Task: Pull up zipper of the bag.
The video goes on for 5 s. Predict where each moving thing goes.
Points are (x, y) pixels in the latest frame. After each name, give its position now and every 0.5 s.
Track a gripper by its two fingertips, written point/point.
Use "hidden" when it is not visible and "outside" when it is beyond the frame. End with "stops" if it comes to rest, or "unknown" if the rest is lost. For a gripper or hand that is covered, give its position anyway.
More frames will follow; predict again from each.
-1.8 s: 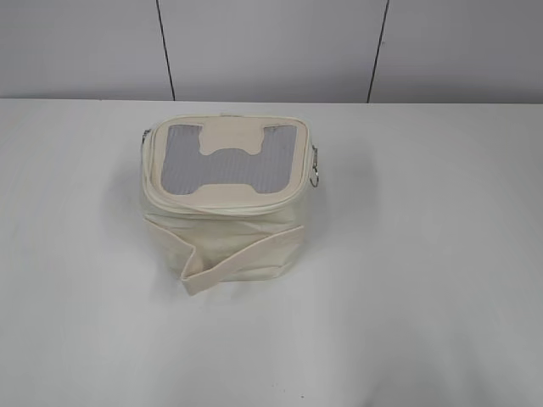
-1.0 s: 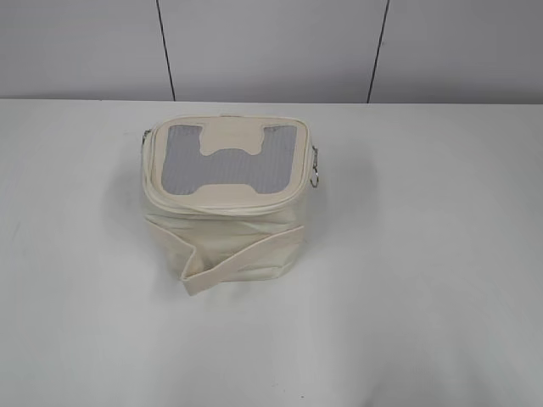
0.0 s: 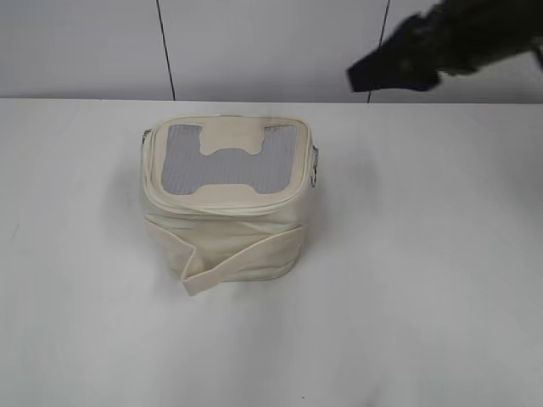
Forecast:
cream fabric bag: (226, 197) (226, 197) (226, 197) (226, 197) (225, 197) (225, 197) (225, 197) (225, 197) (228, 197) (233, 198) (238, 199)
metal ring zipper pull: (145, 140) (141, 143) (136, 145) (132, 148) (132, 148) (132, 147) (133, 146) (134, 145) (152, 156) (189, 179) (226, 201)
robot's left gripper: outside outside outside outside outside (88, 140)/(118, 163) (107, 141)/(135, 163) (135, 159)/(136, 159) (118, 169)/(118, 169) (162, 229)/(162, 229) (237, 238)/(237, 238)
robot's right gripper: (353, 79)/(372, 69) (219, 76)/(230, 69) (168, 110)/(179, 101) (177, 125)/(180, 123) (177, 127)/(180, 125) (177, 127)/(180, 125) (177, 127)/(180, 125) (177, 127)/(180, 125) (179, 128)/(182, 127) (179, 130)/(182, 129) (179, 133)/(183, 132)

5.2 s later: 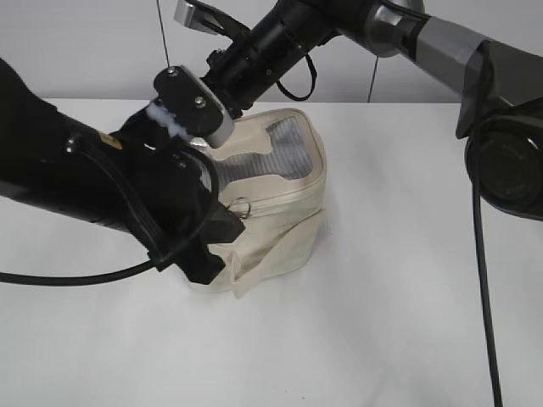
metal ring zipper pull: (238, 209) (284, 209) (261, 231) (261, 232) (260, 233) stops
metal ring zipper pull: hidden hidden (320, 144) (320, 144) (320, 144) (319, 146) (318, 151) (317, 159) (316, 167) (319, 181) (318, 201)
robot's left gripper: (243, 231)/(243, 231) (293, 226)/(294, 227) (185, 198)/(199, 210) (166, 92)/(187, 101) (262, 79)/(275, 87) (283, 120)/(295, 130) (282, 127)/(283, 129) stops
robot's right gripper: (179, 132)/(183, 132) (179, 132)/(182, 132) (247, 82)/(261, 87) (348, 96)/(358, 102) (365, 136)/(377, 138) (362, 137)/(374, 138) (333, 170)/(345, 167) (313, 186)/(329, 180) (304, 179)/(320, 173) (309, 184)/(310, 184) (339, 209)/(339, 209)

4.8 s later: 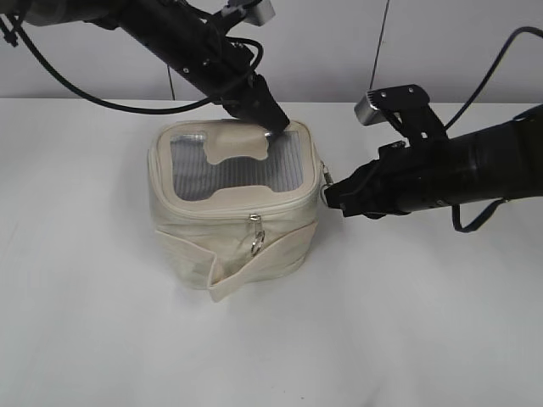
metal ring zipper pull: (257, 236) (255, 232) (247, 235) (242, 237) stops
metal ring zipper pull: (327, 187) (305, 222) (276, 229) (260, 233) stops
robot's left gripper: (280, 129)/(282, 130) (282, 128)/(284, 130) (290, 133)/(291, 135) (279, 95)/(292, 100) (201, 27)/(216, 31) outside stops
robot's right gripper: (329, 200)/(329, 200) (307, 241)/(307, 240) (236, 254)/(236, 254) (266, 352)/(296, 334) (412, 328)/(447, 304) outside stops

